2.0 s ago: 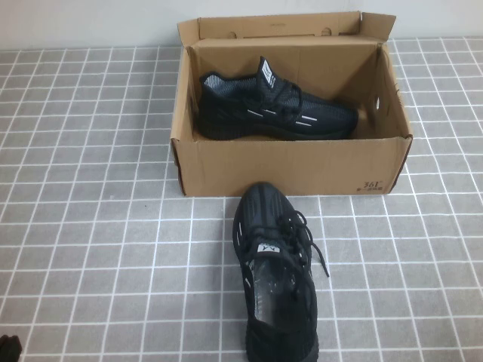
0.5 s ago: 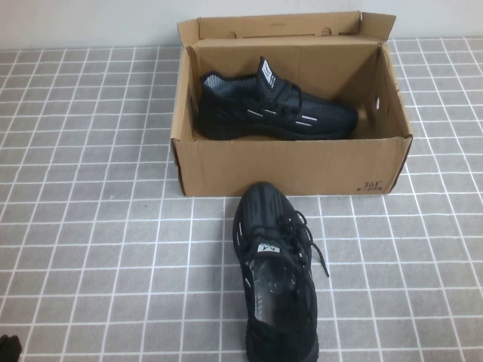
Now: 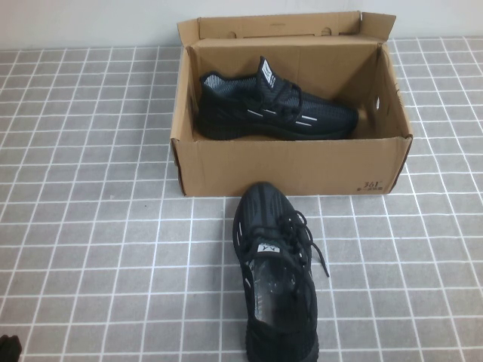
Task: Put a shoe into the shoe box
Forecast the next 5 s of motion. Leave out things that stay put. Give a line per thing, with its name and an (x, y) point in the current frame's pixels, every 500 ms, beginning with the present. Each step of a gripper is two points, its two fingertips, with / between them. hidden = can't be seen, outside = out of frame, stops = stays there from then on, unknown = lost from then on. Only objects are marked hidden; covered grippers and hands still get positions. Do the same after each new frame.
black sneaker with white stripes: (277, 275) (277, 275) (277, 275) (277, 275) (277, 275) (281, 274) (302, 271) (307, 195) (291, 215) (289, 219) (298, 204)
robot's left gripper: (12, 344)/(12, 344) (12, 344)/(12, 344) (12, 344)/(12, 344) (12, 344)/(12, 344) (12, 344)/(12, 344) (12, 344)/(12, 344) (12, 344)/(12, 344) (12, 344)/(12, 344) (12, 344)/(12, 344) outside (41, 207)/(41, 207)
robot's right gripper: outside outside (304, 259)/(304, 258) (274, 280)/(270, 234) (266, 276)/(262, 234) (266, 259)/(266, 253) (291, 219)/(291, 218) (300, 120)/(300, 119) (283, 142)/(283, 141) (280, 147)/(280, 146) (285, 144)/(285, 143)

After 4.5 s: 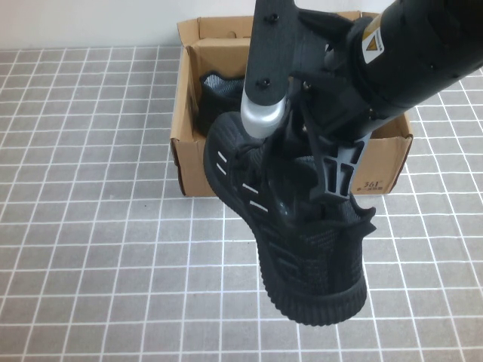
black sneaker with white stripes: (289, 219) (298, 204) (308, 189) (311, 222) (312, 222) (315, 219) (318, 221) (326, 218) (327, 215) (336, 212) (319, 193)
robot's left gripper: outside (41, 207)/(41, 207) (152, 125)/(152, 125) (183, 94)/(183, 94) (236, 155)/(236, 156) (246, 126)/(250, 179) (261, 138)/(262, 181) (283, 144)/(283, 189) (286, 154)/(285, 196) (299, 179)/(297, 202) (283, 193)/(283, 196)
robot's right gripper: (280, 147)/(280, 146) (285, 144)/(285, 143) (306, 118)/(306, 117) (294, 149)/(294, 148) (297, 154)/(297, 153) (297, 154)/(296, 153) (297, 154)/(296, 153) (297, 154)/(297, 153) (298, 154)/(298, 153) (298, 156)/(298, 155) (308, 160)/(307, 132)

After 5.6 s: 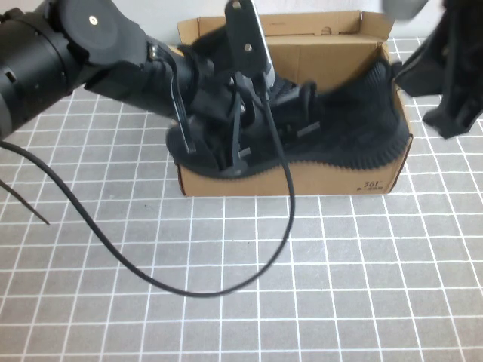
black sneaker with white stripes: (292, 127) (313, 71) (296, 103) (292, 115) (291, 125) (291, 124) (291, 120) (288, 134) (287, 138) stops
robot's left gripper: (273, 122)/(273, 124) (297, 64)/(297, 67) (288, 92)/(289, 94) (289, 108)/(289, 110) (287, 124)/(288, 126) (286, 123)/(286, 125) (288, 115)/(288, 116) (287, 133)/(288, 134) (285, 128)/(290, 147) (271, 20)/(286, 42) outside
robot's right gripper: (406, 83)/(408, 81) outside outside outside outside outside outside outside outside outside outside

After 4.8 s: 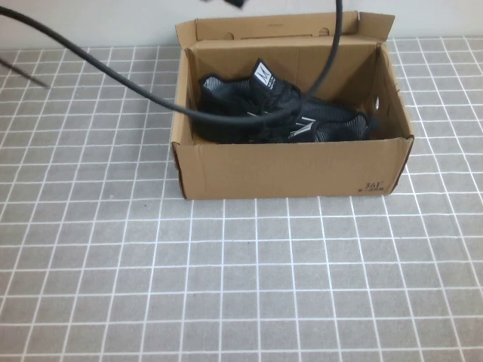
robot's left gripper: outside outside (29, 215)/(29, 215) (61, 303)/(61, 303) (76, 326)/(76, 326) (77, 328)/(77, 328) (77, 328)/(77, 328) stops

